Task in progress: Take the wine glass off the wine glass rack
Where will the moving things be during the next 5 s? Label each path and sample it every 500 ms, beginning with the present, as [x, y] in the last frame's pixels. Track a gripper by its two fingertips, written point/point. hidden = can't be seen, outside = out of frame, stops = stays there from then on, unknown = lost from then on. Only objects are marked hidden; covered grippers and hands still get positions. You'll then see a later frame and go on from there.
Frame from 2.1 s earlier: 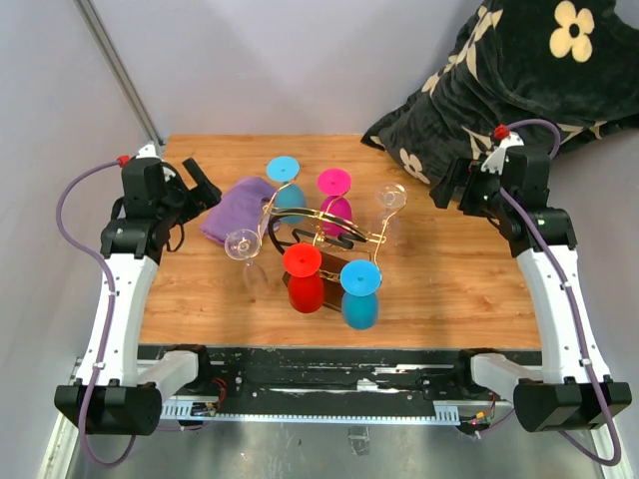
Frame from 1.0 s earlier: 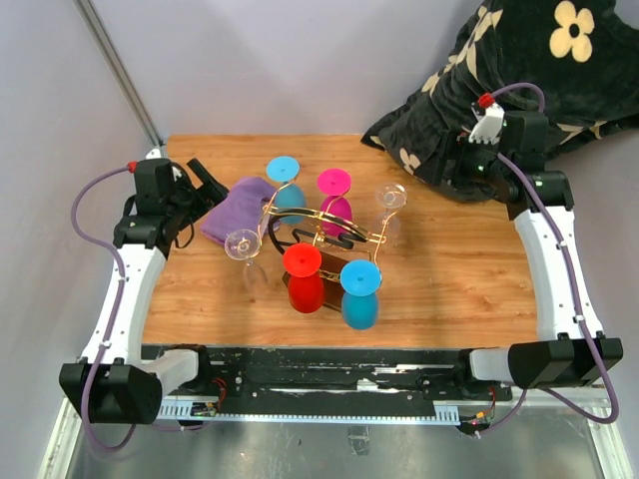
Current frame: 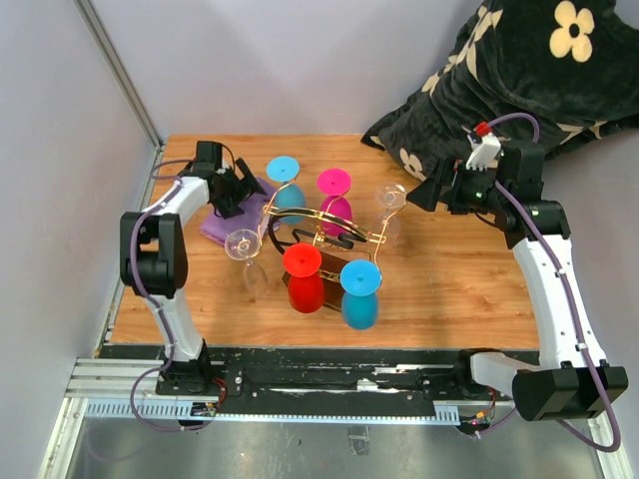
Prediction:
purple cloth: [239, 210] [196, 215] [184, 215] [167, 216] stops
clear wine glass: [387, 215] [387, 215] [387, 215] [387, 215] [387, 215] [390, 216] [395, 213] [392, 218] [399, 220] [411, 220] [405, 220]
pink wine glass: [335, 203] [335, 203] [335, 203] [335, 203] [335, 203] [335, 203] [334, 205] [334, 206] [340, 208] [347, 207] [348, 208]
blue wine glass: [287, 190] [287, 190] [287, 190] [287, 190] [287, 190] [287, 190] [287, 190] [289, 191] [293, 191] [300, 191] [303, 191]
blue wine glass: [360, 294] [360, 294] [360, 294] [360, 294] [360, 294] [357, 297] [353, 300] [352, 300] [347, 307] [355, 304] [353, 304]
robot's left gripper: [243, 211]/[264, 193] [189, 222]/[210, 201] [213, 234]/[236, 215] [176, 235]/[196, 212] [187, 209]/[206, 185] [190, 203]/[208, 179] [192, 208]/[210, 184] [194, 210]/[212, 187] [195, 211]/[213, 187] [196, 212]/[213, 188] [199, 218]/[216, 194]
robot's right gripper: [408, 196]/[437, 197] [409, 200]/[438, 202] [407, 201]/[435, 203] [405, 191]/[419, 193] [402, 186]/[407, 187] [392, 187]/[394, 188] [390, 191]/[390, 191] [389, 195]/[393, 196] [399, 201]/[399, 201] [416, 204]/[416, 204] [399, 210]/[399, 210]

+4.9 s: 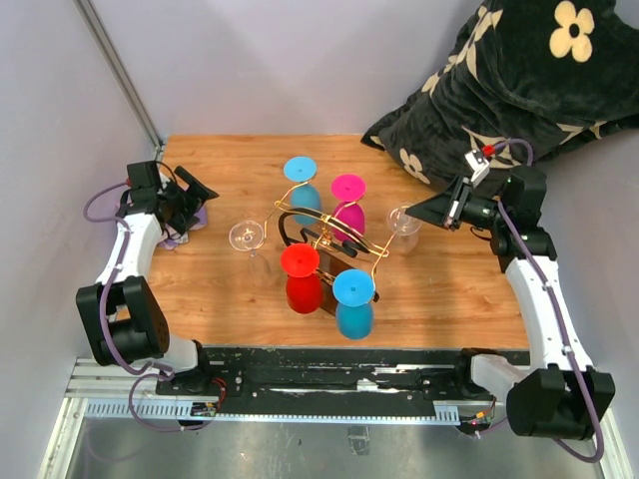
clear wine glass: [404, 229] [407, 194] [471, 204] [514, 229] [526, 244] [520, 252] [524, 246] [525, 241] [523, 237] [522, 233] [519, 231]
robot's right gripper: [407, 210]/[407, 211] [396, 182]/[397, 182] [458, 187]/[459, 187] [494, 229]/[495, 229] [496, 238]/[497, 238] [489, 253]/[490, 253] [495, 245]/[496, 245] [494, 244]/[495, 243] [490, 247]/[493, 245] [491, 247]/[491, 246] [489, 251]/[490, 251]

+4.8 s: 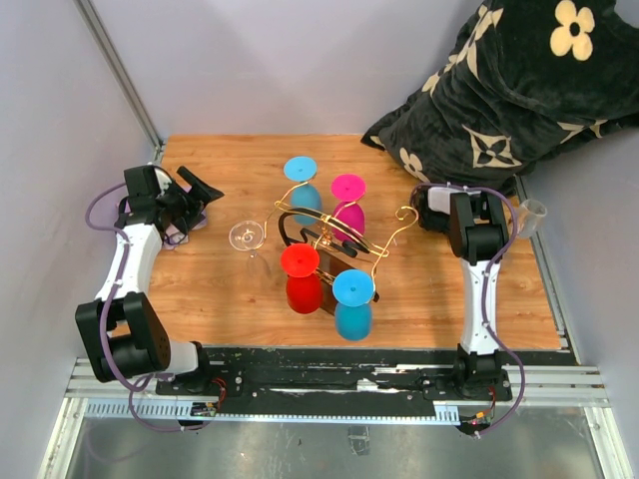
clear wine glass: [520, 231] [518, 232] [516, 234] [515, 237] [513, 241] stops
robot's left gripper: [204, 216]/[222, 193] [205, 216]/[222, 194] [205, 216]/[222, 194] [205, 216]/[222, 194] [205, 217]/[221, 194] [204, 217]/[220, 194] [199, 219]/[217, 196] [191, 205]/[210, 183] stops
robot's right gripper: [490, 248]/[490, 248] [487, 250]/[488, 250] [485, 250]/[486, 250] [485, 251]/[486, 251] [479, 253]/[482, 251] [463, 251]/[480, 246] [442, 176]/[473, 176] [383, 159]/[393, 162] [359, 174]/[367, 175] [357, 178]/[363, 180] [353, 182]/[357, 183]

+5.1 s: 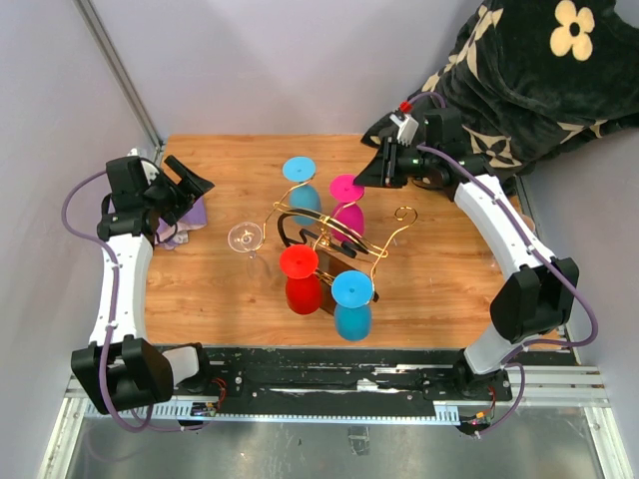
clear champagne flute: [253, 254] [253, 254] [252, 255] [251, 257] [254, 257] [277, 247] [298, 247] [310, 236] [315, 198] [296, 245] [282, 289]
gold wine glass rack: [332, 250] [332, 250] [331, 250] [329, 250] [332, 245] [352, 221] [363, 206] [365, 195] [363, 192] [351, 202] [345, 207]
pink wine glass: [346, 208] [349, 206] [352, 201] [352, 187] [357, 184] [363, 166] [367, 152] [368, 136] [366, 132] [339, 145] [324, 154]
blue wine glass: [302, 191] [302, 191] [302, 191] [300, 190] [299, 187] [305, 172] [309, 160] [308, 152] [314, 139] [292, 169] [280, 188]
red wine glass: [302, 279] [302, 279] [302, 279] [302, 279] [307, 277] [336, 269] [355, 260] [368, 237] [365, 208] [373, 212] [373, 217]
blue wine glass: [352, 305] [353, 305] [353, 304] [354, 304] [360, 300] [389, 283] [410, 265] [422, 231] [418, 201] [417, 194] [413, 193]
robot's left gripper: [192, 205]/[212, 184] [192, 204]/[212, 183] [193, 205]/[213, 184] [195, 206]/[214, 184] [226, 179]/[243, 163] [268, 164]/[284, 152] [270, 159]/[286, 147] [269, 163]/[286, 151] [267, 160]/[285, 148] [256, 155]/[275, 142] [246, 151]/[266, 138]
robot's right gripper: [354, 182]/[358, 183] [355, 182]/[360, 183] [355, 180]/[359, 181] [346, 191]/[347, 191] [354, 180]/[355, 180] [372, 149]/[372, 149] [369, 150]/[369, 151] [368, 132]/[369, 132] [362, 127]/[362, 128] [338, 140]/[338, 141] [320, 154]/[320, 154]

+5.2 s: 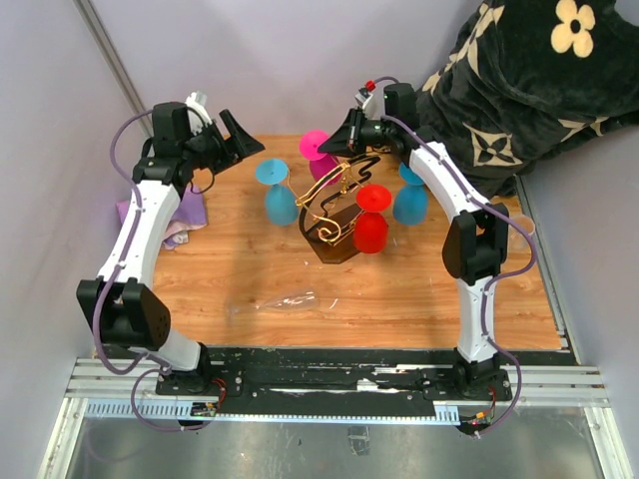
clear champagne flute: [278, 303] [280, 324] [283, 343] stops
gold wine glass rack: [344, 209] [345, 209] [345, 209] [346, 208] [346, 207] [346, 206] [347, 203] [350, 200] stops
pink wine glass: [321, 157] [322, 158] [324, 159] [329, 158] [333, 157] [333, 151] [336, 143] [345, 142] [342, 140] [326, 132] [326, 112]
blue wine glass: [278, 193] [276, 186] [274, 178] [274, 172] [285, 168] [287, 177] [289, 182] [287, 189] [281, 196] [267, 194] [225, 175]
red wine glass: [371, 219] [372, 219] [372, 220] [372, 220] [369, 222] [369, 222] [366, 221] [360, 220] stops
blue wine glass: [411, 194] [411, 194] [412, 194] [414, 197] [415, 201] [416, 201] [414, 202] [411, 207] stops
robot's left gripper: [241, 159]/[263, 146] [251, 187]/[265, 178] [263, 171]/[263, 171] [265, 163]/[265, 163] [277, 156]/[277, 156] [279, 171]/[279, 171] [279, 173]/[279, 173] [277, 181]/[277, 181] [276, 187]/[276, 187] [261, 187]/[261, 187] [231, 165]/[231, 165]
robot's right gripper: [319, 153]/[319, 153] [320, 153]/[320, 153] [321, 152]/[322, 153] [329, 149]/[330, 150] [331, 148]/[331, 149] [331, 143]/[332, 144] [332, 131]/[333, 132] [346, 133]/[346, 133] [345, 135]/[345, 136] [331, 118]/[331, 118] [336, 107]/[336, 107]

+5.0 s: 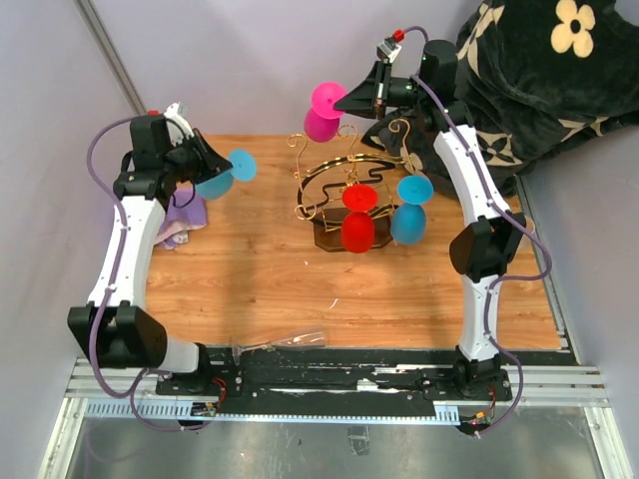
pink wine glass: [326, 112] [336, 109] [339, 112] [341, 113] [343, 113] [344, 115] [345, 119] [346, 118] [344, 112] [307, 135] [260, 170]
blue wine glass: [225, 175] [207, 143] [200, 137] [196, 145] [196, 150] [198, 149] [203, 150] [205, 149] [203, 145] [207, 143] [210, 143]
robot's left gripper: [230, 164]/[230, 164] [239, 155]/[239, 155] [224, 160]/[224, 160] [218, 170]/[218, 170] [218, 170]/[226, 180] [213, 161]/[229, 178] [221, 173]/[237, 192] [221, 168]/[245, 182] [198, 170]/[228, 178] [179, 160]/[214, 156] [177, 148]/[216, 139]
robot's right gripper: [336, 107]/[336, 107] [346, 106]/[347, 106] [347, 117]/[347, 117] [348, 113]/[348, 114] [350, 113]/[350, 113] [350, 116]/[350, 116] [349, 120]/[350, 120] [349, 121]/[349, 121] [347, 114]/[347, 114] [305, 144]/[306, 144] [263, 211]/[263, 211]

